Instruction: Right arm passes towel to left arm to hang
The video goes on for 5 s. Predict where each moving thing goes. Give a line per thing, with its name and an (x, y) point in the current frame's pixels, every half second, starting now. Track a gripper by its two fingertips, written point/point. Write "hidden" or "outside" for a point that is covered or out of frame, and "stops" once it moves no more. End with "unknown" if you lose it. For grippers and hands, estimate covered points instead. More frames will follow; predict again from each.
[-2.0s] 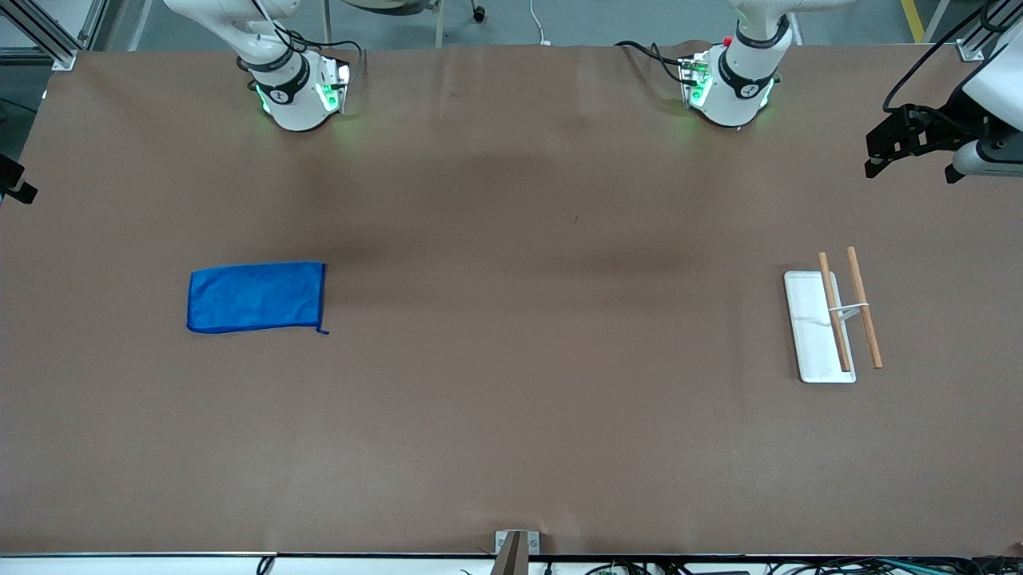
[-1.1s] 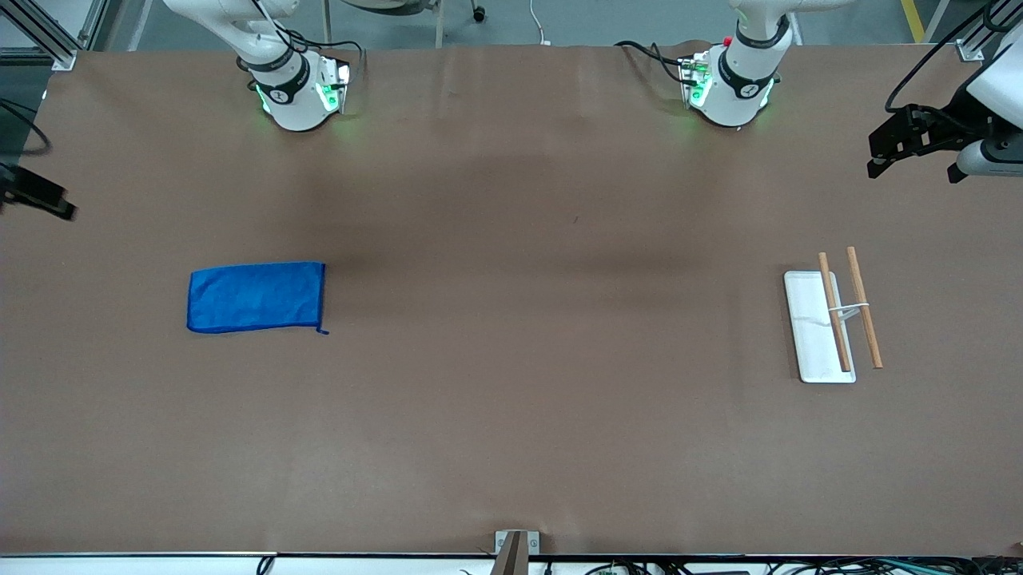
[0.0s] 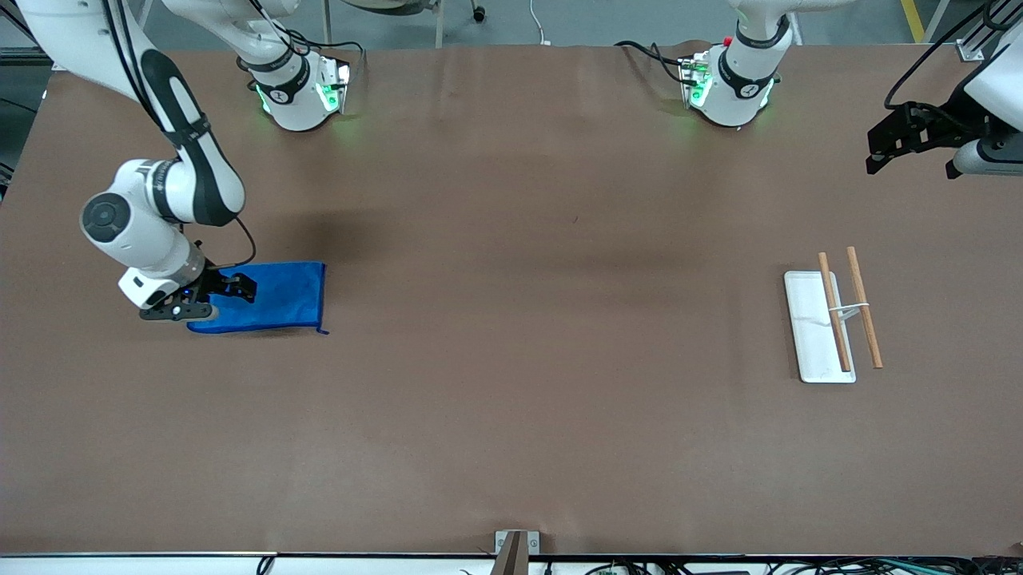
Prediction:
blue towel: (257, 297) (257, 297) (257, 299) (259, 293) (268, 295) (370, 287) (485, 258) (546, 232) (562, 222) stops
robot's left gripper: (871, 169)/(944, 173) (871, 168)/(944, 173) (871, 168)/(944, 173) (872, 168)/(944, 172) (861, 167)/(931, 174) (731, 237)/(776, 253) (633, 267)/(657, 281) (600, 258)/(606, 269) (604, 239)/(596, 249) (603, 236)/(591, 247) (592, 237)/(579, 247)
robot's right gripper: (206, 300)/(247, 298) (222, 301)/(259, 299) (237, 302)/(250, 302) (229, 291)/(232, 291) (241, 291)/(244, 291) (357, 282)/(359, 281) (480, 249)/(482, 248) (544, 218)/(546, 217) (563, 212)/(565, 211) stops

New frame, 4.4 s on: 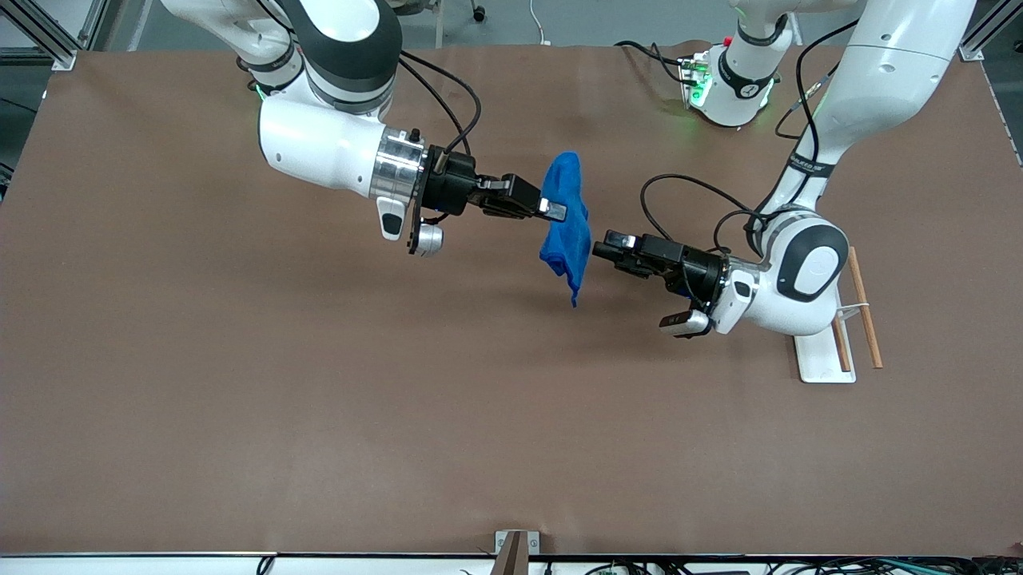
blue towel: (564, 224) (568, 224) (571, 224) (575, 224) (584, 226) (637, 248) (732, 276) (795, 281) (836, 288) (854, 294) (870, 297)
robot's left gripper: (605, 236)/(594, 246) (596, 240)/(582, 249) (590, 235)/(578, 244) (595, 236)/(589, 240) (607, 234)/(607, 234) (661, 231)/(660, 231) (729, 251)/(729, 250) (796, 262)/(797, 261) (863, 275)/(864, 275) (904, 277)/(905, 277) (928, 285)/(929, 285)
robot's right gripper: (564, 215)/(565, 214) (564, 214)/(565, 214) (566, 213)/(567, 212) (566, 213)/(567, 212) (566, 213)/(568, 213) (506, 256)/(525, 252) (340, 316)/(372, 315) (162, 312)/(209, 316) (53, 226)/(112, 234) outside/(37, 178) outside/(43, 185)

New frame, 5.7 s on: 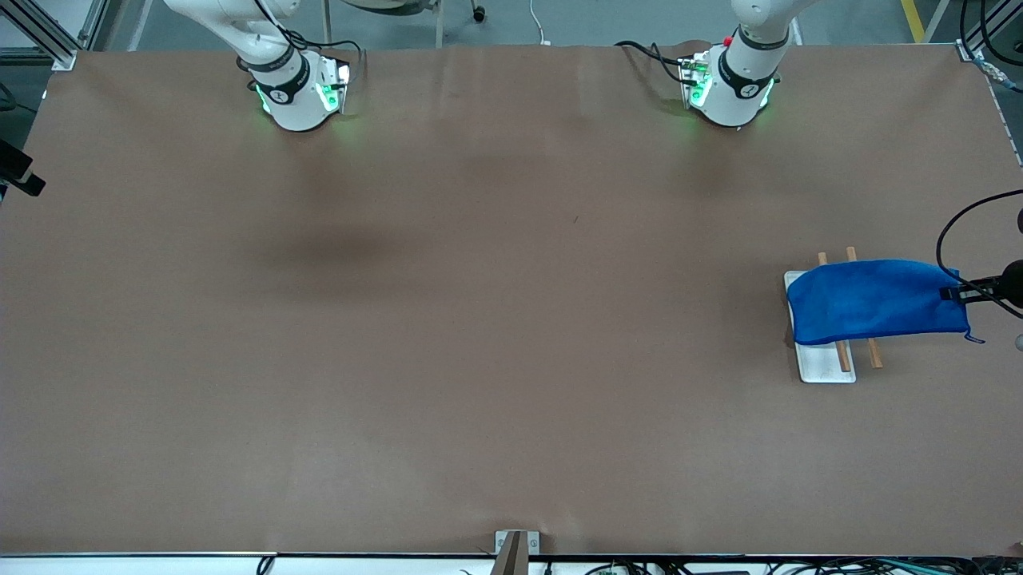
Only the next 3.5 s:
blue towel: (878, 300) (855, 303) (834, 305) stops
robot's left gripper: (943, 294)/(945, 294) (939, 296)/(964, 291) (967, 303)/(1018, 295) (974, 282)/outside (960, 223)/outside (932, 191)/(1010, 188) (878, 172)/(951, 173) (859, 165)/(929, 167)

